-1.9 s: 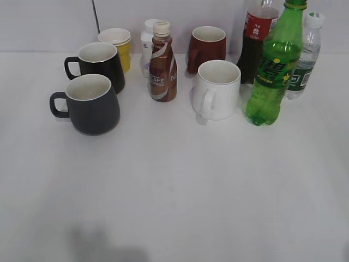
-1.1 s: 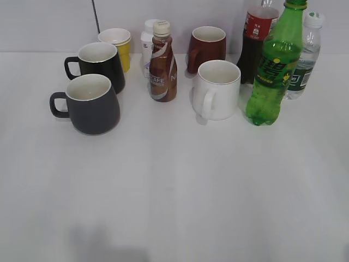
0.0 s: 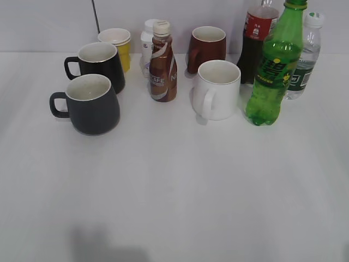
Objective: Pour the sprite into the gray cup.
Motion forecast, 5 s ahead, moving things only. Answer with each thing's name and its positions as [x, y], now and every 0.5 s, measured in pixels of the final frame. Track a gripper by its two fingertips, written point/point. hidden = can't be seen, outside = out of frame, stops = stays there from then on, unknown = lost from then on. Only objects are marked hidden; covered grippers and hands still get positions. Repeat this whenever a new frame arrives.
gray mug: [90, 104] [90, 104] [90, 104] [90, 103] [90, 100] [88, 94] [85, 87] [81, 80] [92, 77] [117, 92] [137, 98]
green Sprite bottle: [276, 65] [276, 65] [276, 65] [276, 65] [276, 65] [277, 65] [277, 65] [277, 65] [276, 63] [272, 48] [241, 39]
robot's left gripper: outside outside/[4, 91] [33, 118]/[50, 123] [56, 100]/[71, 105] [69, 96]/[72, 97] [60, 72]/[62, 74] [54, 63]/[57, 65] [55, 65]/[58, 67] [67, 54]/[70, 56] [95, 64]/[97, 66] [119, 67]/[122, 69]
robot's right gripper: outside outside outside outside outside outside outside [283, 107]/[315, 102] [261, 72]/[294, 71] [253, 69]/[274, 63] [223, 57]/[238, 31]

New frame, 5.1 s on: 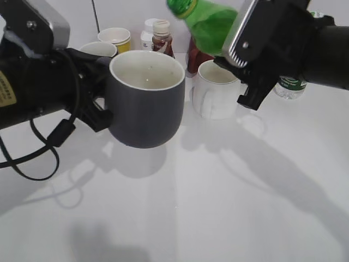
gray mug: [140, 98] [144, 112] [145, 119] [144, 121] [143, 123] [143, 124] [145, 121] [131, 114] [112, 106] [100, 103] [98, 106]
green Sprite bottle: [236, 38] [233, 44] [231, 42] [230, 34] [229, 28] [229, 26] [231, 30] [251, 31] [275, 31] [291, 30] [291, 30]
robot's left gripper: [118, 67]/[121, 69] [122, 81]/[124, 84] [125, 85]/[127, 88] [124, 88]/[126, 91] [124, 88]/[126, 91] [124, 89]/[126, 92] [125, 87]/[127, 90] [111, 66]/[114, 68] [68, 68]/[71, 69] [75, 94]/[78, 95] [68, 90]/[79, 93]
robot's right gripper: [222, 57]/[235, 29] [225, 53]/[231, 22] [225, 41]/[226, 9] [226, 36]/[225, 4] [225, 28]/outside [225, 26]/outside [228, 32]/outside [219, 39]/[239, 18] [277, 34]/[300, 29] [270, 36]/[292, 29] [270, 35]/[292, 29]

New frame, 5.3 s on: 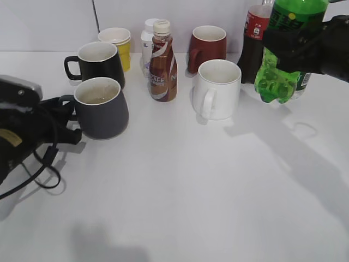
gray mug: [98, 108] [93, 109] [82, 111] [79, 115] stops
green Sprite bottle: [291, 30] [288, 43] [293, 67] [294, 74] [294, 75] [292, 76] [290, 74] [288, 74] stops
robot's left gripper: [60, 104]/[72, 107] [50, 106]/[62, 109] [33, 102]/[47, 106] [37, 116]/[50, 119] [36, 119]/[52, 123] [31, 120]/[52, 125] [19, 116]/[41, 121] [18, 114]/[40, 120] [18, 114]/[40, 119] [11, 101]/[34, 106] outside/[8, 65]
robot's right gripper: [270, 35]/[292, 29] [268, 49]/[290, 44] [274, 80]/[295, 78] [275, 83]/[296, 81] [273, 85]/[294, 82] [270, 86]/[291, 83] [269, 86]/[290, 81] [268, 85]/[289, 81] [263, 87]/[291, 80] [270, 52]/[303, 43] outside

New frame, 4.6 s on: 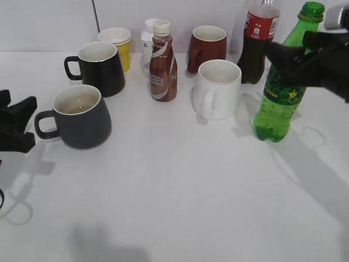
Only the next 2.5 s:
robot's left gripper: [8, 96]/[31, 101] outside outside stops
robot's right gripper: [273, 46]/[307, 36] outside outside stops

